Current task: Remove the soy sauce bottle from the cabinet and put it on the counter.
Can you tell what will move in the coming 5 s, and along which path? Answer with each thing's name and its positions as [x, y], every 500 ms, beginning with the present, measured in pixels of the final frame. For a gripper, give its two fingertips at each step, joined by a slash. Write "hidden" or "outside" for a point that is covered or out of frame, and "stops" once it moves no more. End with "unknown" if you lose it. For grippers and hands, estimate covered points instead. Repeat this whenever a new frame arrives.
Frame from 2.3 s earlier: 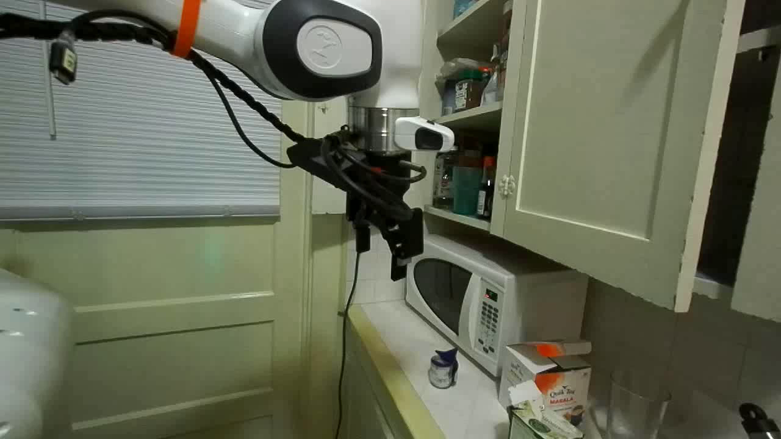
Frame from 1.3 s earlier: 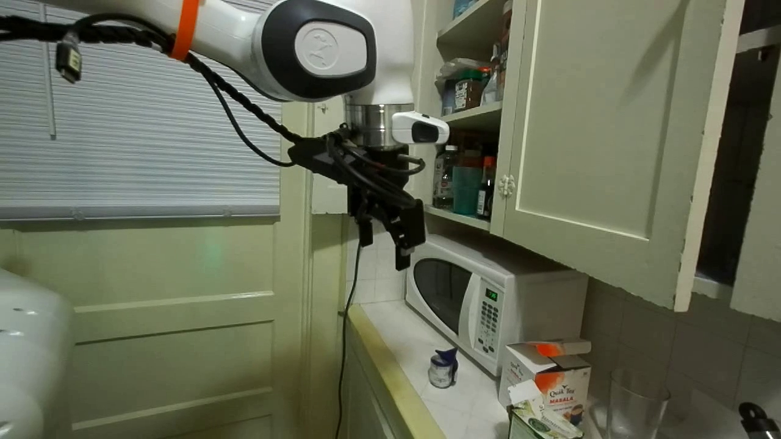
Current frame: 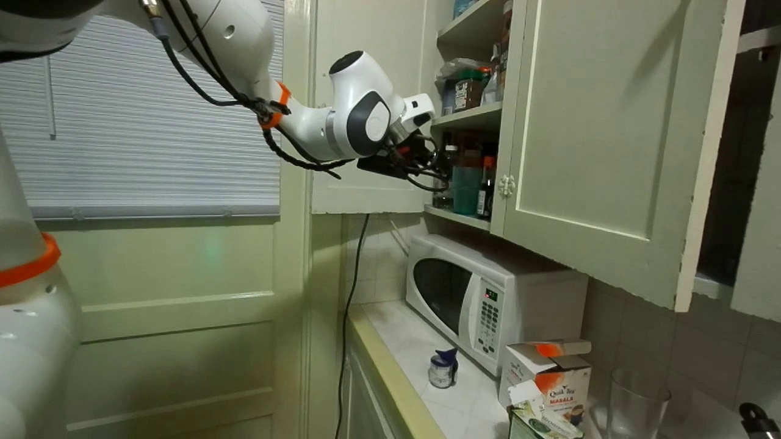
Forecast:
gripper: [448, 177]/[420, 172] [458, 167]/[431, 163] [468, 139]/[442, 136] [455, 143]/[431, 141] [467, 166]/[444, 164] [469, 171]/[446, 169] [475, 166]/[453, 165] [486, 168]/[465, 168] [495, 172]/[475, 171] [503, 174]/[484, 174] [503, 174]/[494, 174]

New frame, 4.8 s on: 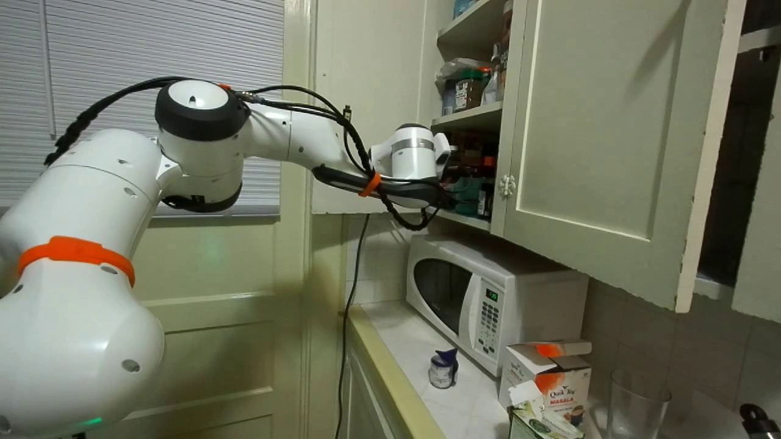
gripper: [504, 174]/[490, 174] [502, 173]/[496, 174] [499, 151]/[499, 151] [501, 151]/[501, 151] [497, 147]/[494, 147] [501, 137]/[489, 140] [494, 152]/[478, 156] [490, 169]/[480, 170] [496, 172]/[484, 172] stops

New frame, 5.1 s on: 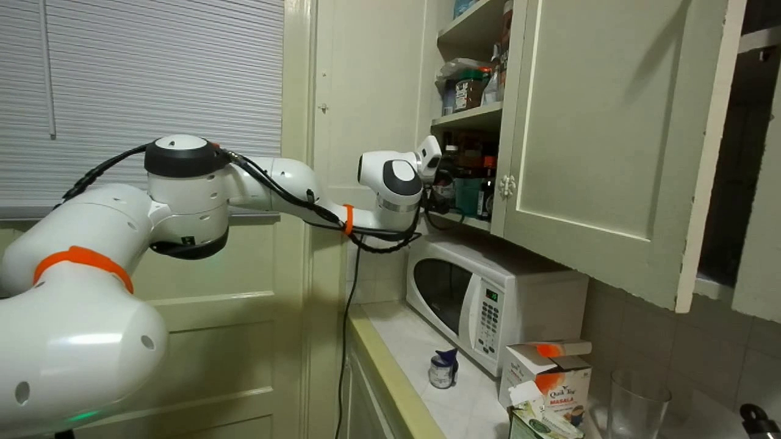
soy sauce bottle with red cap: [486, 189] [486, 189] [475, 181] [462, 173] [428, 181] [410, 217] [422, 278] [419, 293] [408, 305] [420, 313] [426, 317]
gripper: [498, 173]/[487, 173] [499, 173]/[492, 173] [497, 159]/[490, 160] [473, 157]/[465, 158] [442, 162]/[434, 162] [421, 193]/[414, 192] [438, 269]/[433, 264] [436, 276]/[432, 271] [416, 292]/[411, 286] [436, 300]/[430, 293] [447, 299]/[441, 293]

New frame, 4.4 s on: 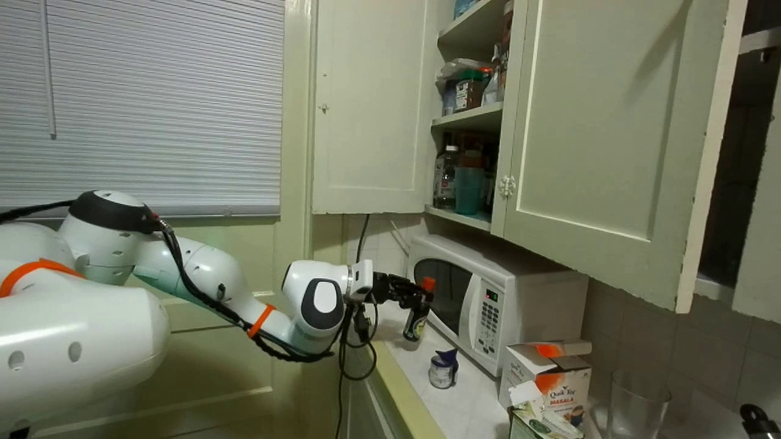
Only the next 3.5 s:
soy sauce bottle with red cap: [419, 312] [425, 316] [430, 320] [428, 323] stops
gripper: [431, 298]/[426, 292] [447, 299]/[440, 293] [442, 306]/[436, 300] [440, 311]/[434, 305] [441, 309]/[431, 300] [447, 291]/[430, 281] [450, 229]/[434, 227] [441, 198]/[425, 194]

